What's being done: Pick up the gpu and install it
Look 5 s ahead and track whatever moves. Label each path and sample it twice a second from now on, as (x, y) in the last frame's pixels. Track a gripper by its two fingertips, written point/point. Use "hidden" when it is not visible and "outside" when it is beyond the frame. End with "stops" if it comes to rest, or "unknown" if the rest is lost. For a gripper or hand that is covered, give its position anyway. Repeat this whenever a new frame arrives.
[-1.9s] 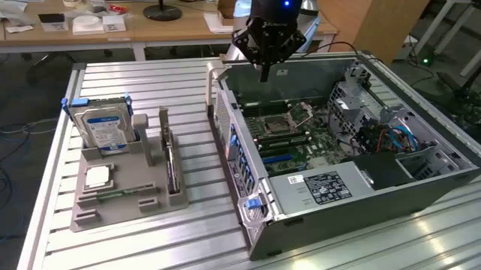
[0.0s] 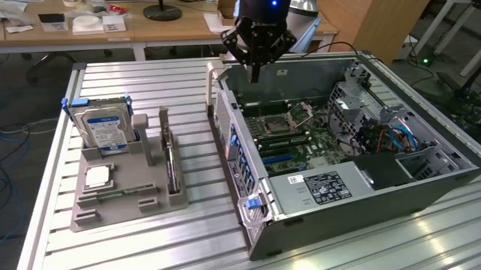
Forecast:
robot gripper: (253, 82)/(256, 82) (249, 82)/(253, 82) (245, 83)/(249, 83) (241, 83)/(245, 83) (237, 83)/(241, 83) (232, 84)/(235, 84) (227, 84)/(231, 84) (223, 84)/(226, 84) (218, 85)/(222, 85) (214, 85)/(218, 85) (209, 86)/(213, 86)

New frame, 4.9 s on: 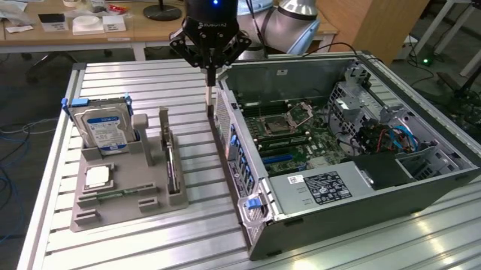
robot gripper: (210, 86)/(213, 86) (205, 86)/(209, 86) (200, 86)/(205, 86) (196, 86)/(201, 86) (193, 86)/(198, 86) (191, 87)/(195, 87) (188, 87)/(192, 87) (185, 87)/(189, 87) (181, 87)/(186, 87) (178, 88)/(183, 88) (174, 89)/(180, 89)

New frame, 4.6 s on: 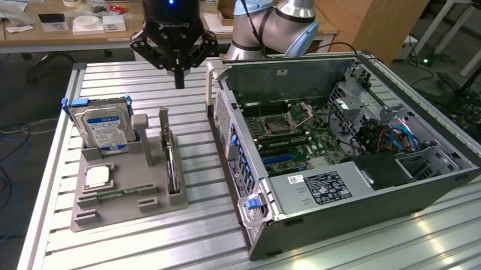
robot gripper: (177, 88)/(183, 88) (174, 89)/(179, 89) (170, 90)/(175, 90) (166, 91)/(171, 91) (162, 92)/(168, 92) (160, 92)/(165, 92) (156, 93)/(162, 93) (154, 93)/(160, 93) stops

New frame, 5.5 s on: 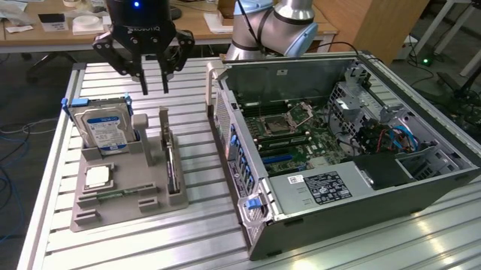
robot gripper: (146, 94)/(166, 92) (143, 94)/(169, 92) (141, 95)/(171, 92) (141, 97)/(171, 94) (141, 98)/(171, 95) (141, 100)/(171, 97) (139, 102)/(174, 98) (135, 104)/(177, 99) (136, 107)/(178, 102) (136, 110)/(178, 104) (137, 111)/(178, 106)

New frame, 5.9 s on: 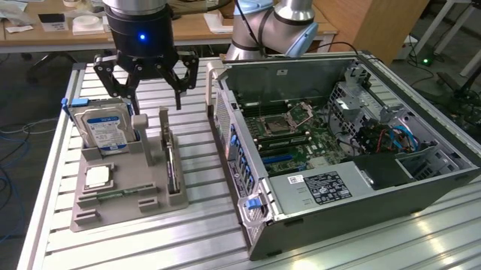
robot gripper: (138, 114)/(179, 109) (138, 117)/(179, 112) (138, 120)/(179, 115) (139, 122)/(179, 116) (140, 124)/(180, 118) (140, 126)/(180, 120) (141, 127)/(180, 121) (141, 129)/(180, 123) (142, 131)/(181, 125) (142, 134)/(181, 128) (143, 137)/(181, 131)

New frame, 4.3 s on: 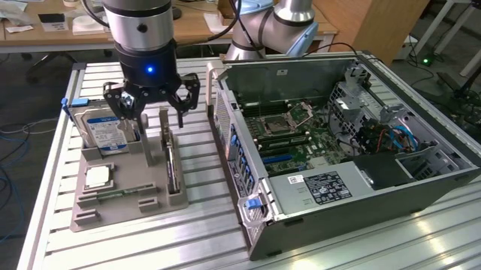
robot gripper: (142, 133)/(181, 127) (142, 136)/(181, 130) (143, 139)/(181, 132) (144, 142)/(182, 135) (145, 145)/(182, 138) (145, 149)/(182, 142) (146, 152)/(183, 145) (147, 155)/(183, 148) (147, 157)/(183, 150) (148, 159)/(183, 151) (149, 161)/(183, 153)

